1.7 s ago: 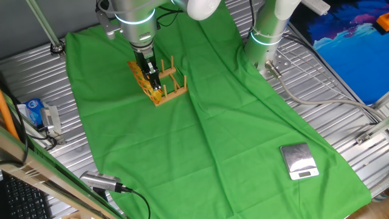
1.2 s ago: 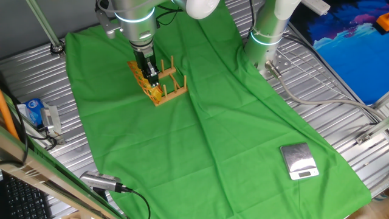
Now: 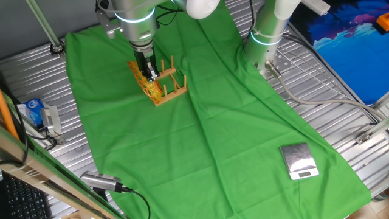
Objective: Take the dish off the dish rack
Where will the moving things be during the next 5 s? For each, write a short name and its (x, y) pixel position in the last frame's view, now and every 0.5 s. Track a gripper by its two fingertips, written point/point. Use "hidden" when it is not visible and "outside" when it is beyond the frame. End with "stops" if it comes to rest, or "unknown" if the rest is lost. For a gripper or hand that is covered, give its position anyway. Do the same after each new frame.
gripper: (150, 81)/(150, 81) (150, 81)/(150, 81) (150, 81)/(150, 81) (151, 81)/(151, 81) (148, 76)/(148, 76) (146, 73)/(144, 71) (149, 75)/(142, 70) (152, 75)/(142, 68) (155, 76)/(139, 66) (154, 74)/(141, 67) (155, 72)/(142, 67)

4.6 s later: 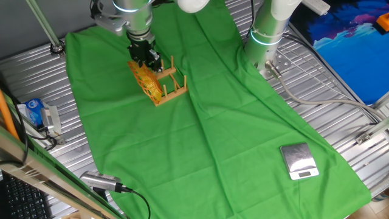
gripper: (155, 73)/(142, 67) (155, 71)/(141, 67) (157, 68)/(142, 67) (158, 68)/(142, 69) (158, 69)/(142, 69) (158, 70)/(143, 68) (158, 70)/(144, 67) (158, 68)/(143, 69) (158, 66)/(143, 71) (153, 64)/(139, 71) (150, 67)/(136, 74)

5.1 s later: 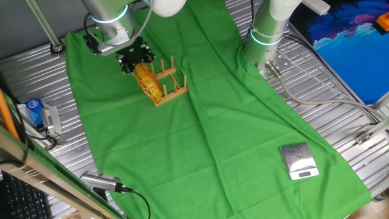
gripper: (148, 67)/(134, 74) (146, 68)/(132, 76) (146, 69)/(132, 77) (148, 67)/(130, 78) (148, 70)/(133, 78) (152, 70)/(135, 80) (151, 71)/(134, 82) stops

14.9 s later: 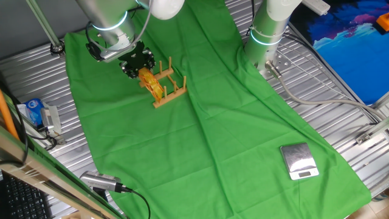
orange woven dish: (149, 82) (148, 81) (148, 81) (148, 80) (148, 79) (146, 78) (145, 76) (144, 75) (144, 74) (143, 73) (141, 77)
gripper: (150, 73)/(141, 78) (148, 72)/(139, 78) (149, 71)/(140, 76) (149, 70)/(140, 75) (148, 69)/(139, 75) (147, 67)/(138, 72) (145, 65)/(136, 70) (145, 64)/(135, 69) (143, 62)/(134, 67) stops

